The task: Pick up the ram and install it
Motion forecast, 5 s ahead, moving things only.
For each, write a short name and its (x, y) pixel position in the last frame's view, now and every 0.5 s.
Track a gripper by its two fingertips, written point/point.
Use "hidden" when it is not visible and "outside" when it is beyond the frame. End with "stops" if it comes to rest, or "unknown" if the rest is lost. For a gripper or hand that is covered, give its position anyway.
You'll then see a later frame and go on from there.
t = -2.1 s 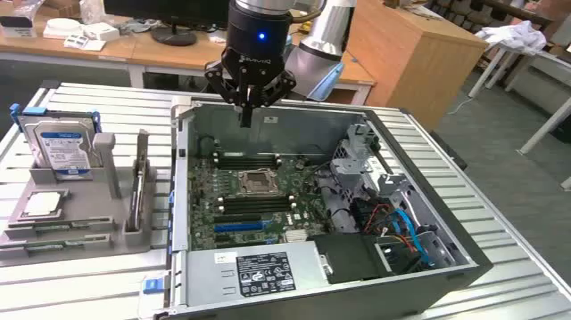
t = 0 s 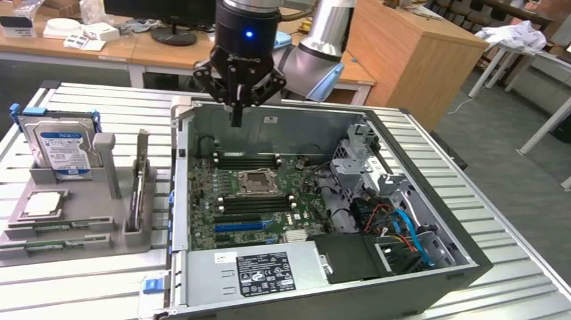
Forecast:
black robot gripper: (233, 125)/(238, 125) (222, 125)/(227, 125) (211, 125)/(216, 125) (199, 124)/(204, 124) (187, 124)/(192, 124) (174, 123)/(179, 123) (161, 123)/(166, 123) (148, 123)/(153, 123) (134, 122)/(140, 122) (121, 122)/(128, 122) (107, 121)/(113, 121)

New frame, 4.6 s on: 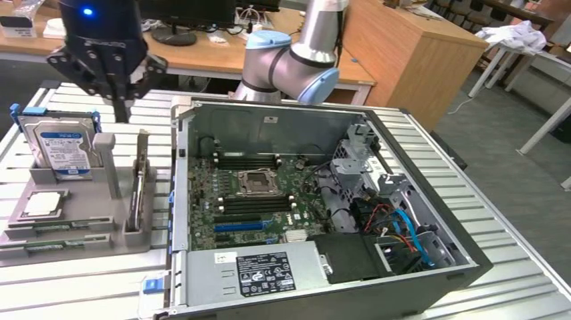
black robot gripper: (119, 122)/(125, 122) (104, 121)/(110, 121) (90, 120)/(96, 120) (75, 120)/(81, 120) (60, 119)/(67, 119) (46, 118)/(54, 118) (41, 118)/(48, 118) stops

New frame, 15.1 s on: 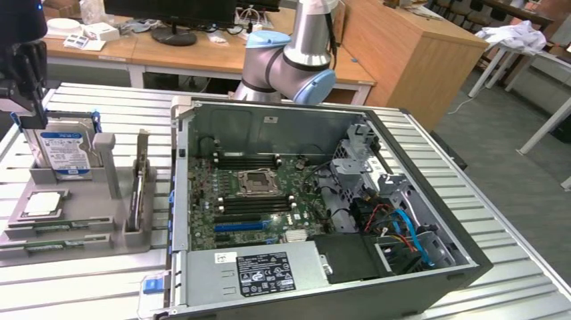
black robot gripper: (33, 127)/(36, 124) (33, 128)/(36, 125) (32, 129)/(35, 126) (30, 133)/(32, 130) (28, 136)/(30, 133) (26, 139)/(29, 135) (25, 140)/(28, 136) (25, 141)/(27, 137) (24, 142)/(27, 138) (23, 143)/(26, 140) (21, 146)/(24, 142)

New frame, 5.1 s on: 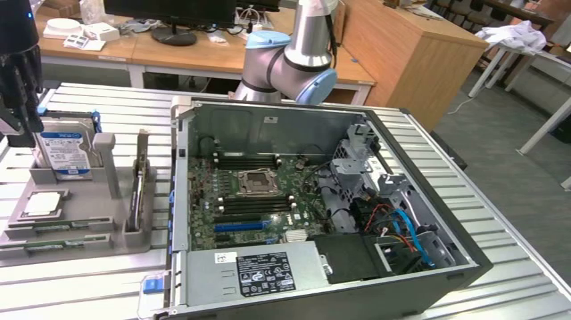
black robot gripper: (21, 146)/(24, 142) (23, 150)/(26, 146) (25, 154)/(28, 151) (27, 159)/(30, 156) (30, 164)/(32, 161) (32, 168)/(33, 164) (33, 171)/(35, 168) (35, 175)/(37, 171) (36, 178)/(38, 175) (38, 182)/(40, 178) (39, 185)/(41, 181)

